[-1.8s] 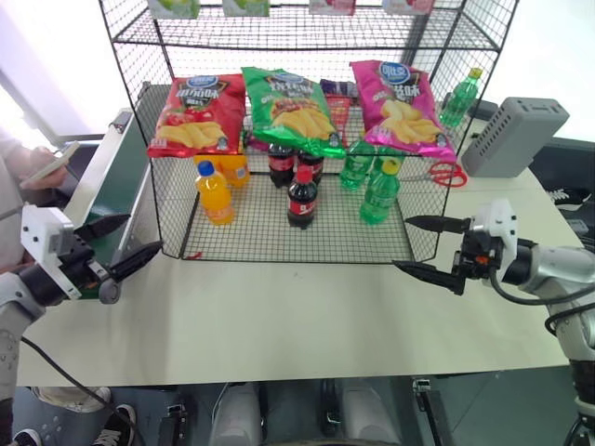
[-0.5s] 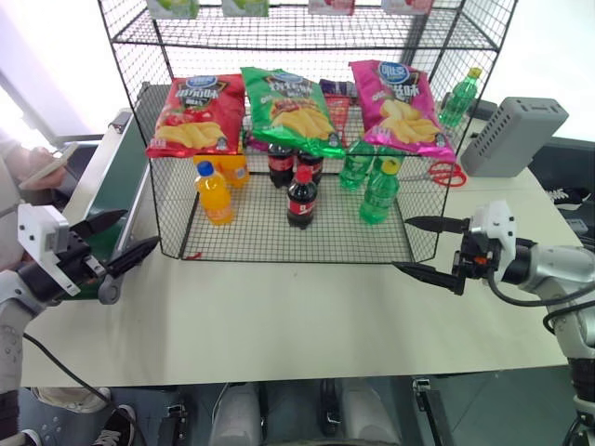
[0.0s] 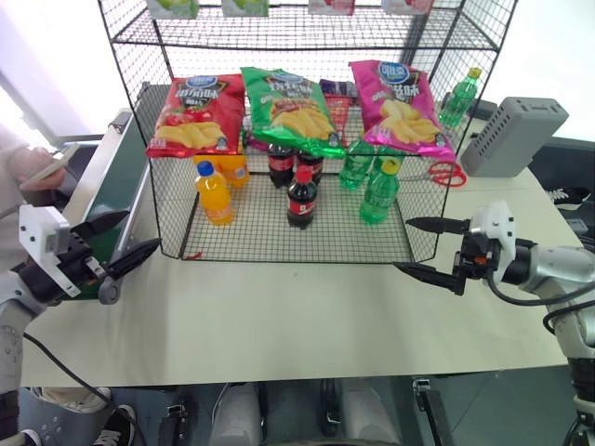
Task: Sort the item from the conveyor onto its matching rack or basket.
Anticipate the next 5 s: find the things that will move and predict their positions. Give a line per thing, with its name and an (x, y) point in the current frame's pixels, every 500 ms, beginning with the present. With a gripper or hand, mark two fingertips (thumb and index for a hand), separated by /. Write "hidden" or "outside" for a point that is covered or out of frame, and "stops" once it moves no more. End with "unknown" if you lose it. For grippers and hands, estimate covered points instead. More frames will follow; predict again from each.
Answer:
pink chip bag: (401, 110) (401, 110) (406, 112) (326, 129) (135, 105) (73, 59) (116, 70) (126, 100) (114, 125) (102, 153) (91, 182)
left gripper: (130, 212)/(162, 240) (131, 214)/(162, 242) (133, 216)/(164, 243) (139, 218)/(169, 246) (145, 226)/(172, 254) (146, 231)/(171, 259) (141, 228)/(167, 256) (139, 224)/(167, 253) (121, 231)/(150, 263) (90, 243)/(120, 279) (58, 256)/(90, 296)
right gripper: (405, 221)/(392, 264) (406, 224)/(393, 266) (406, 225)/(393, 267) (406, 225)/(393, 268) (403, 223)/(391, 266) (399, 222)/(387, 265) (395, 223)/(384, 265) (393, 221)/(382, 265) (375, 226)/(366, 270) (346, 236)/(340, 280) (317, 245)/(315, 291)
hand on the right: outside (358, 85)/(379, 64) (364, 93)/(384, 79) (321, 85)/(343, 74) outside (82, 58)/(108, 50) (122, 74)/(144, 67) (141, 97)/(163, 90) (114, 132)/(135, 129) (77, 179)/(94, 180) (40, 227)/(53, 231)
hand on the left: (46, 151)/(65, 167) outside outside outside (20, 156)/(48, 164) outside outside outside outside outside outside

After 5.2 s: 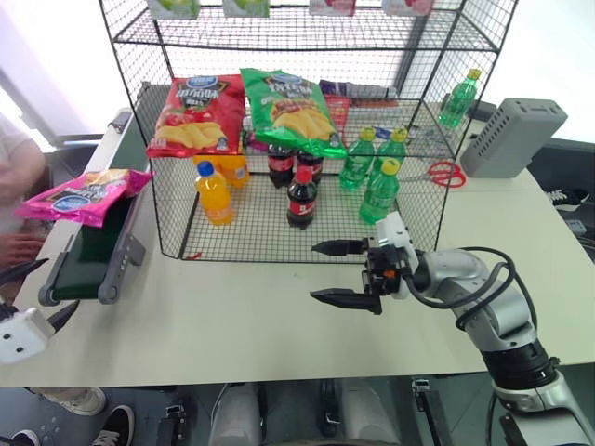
pink chip bag: (86, 195) (67, 242) (60, 232) (54, 223) (172, 246) (259, 256) (281, 253) (324, 236) (394, 170) (413, 142) (407, 117)
left gripper: (48, 258)/(80, 300) (26, 236)/(61, 280) (33, 229)/(53, 253) (41, 221)/(45, 226) (149, 242)/(155, 248) (231, 251)/(237, 257) (242, 243)/(249, 248) (222, 232)/(230, 240) (234, 226)/(242, 250) (250, 218)/(261, 245) (254, 210)/(269, 243)
right gripper: (311, 247)/(310, 294) (311, 247)/(309, 294) (317, 245)/(314, 291) (324, 243)/(320, 288) (324, 250)/(326, 293) (322, 255)/(328, 297) (317, 274)/(317, 292) (341, 268)/(343, 277) (402, 201)/(399, 210) (432, 156)/(427, 165) (438, 127)/(431, 138)

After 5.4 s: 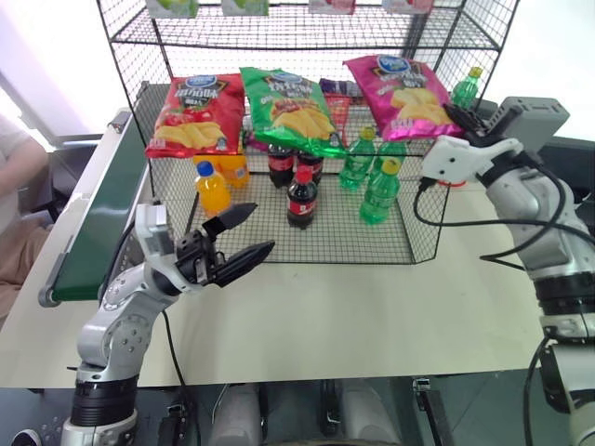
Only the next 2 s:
pink chip bag: (403, 98) (394, 103) (395, 113) (402, 117) (401, 117)
left gripper: (257, 204)/(275, 242) (260, 210)/(278, 247) (262, 213)/(281, 250) (262, 217)/(280, 255) (233, 227)/(253, 264)
right gripper: (443, 104)/(433, 115) (455, 74)/(421, 118) (451, 90)/(422, 140) (472, 136)/(453, 187) (424, 167)/(414, 217)

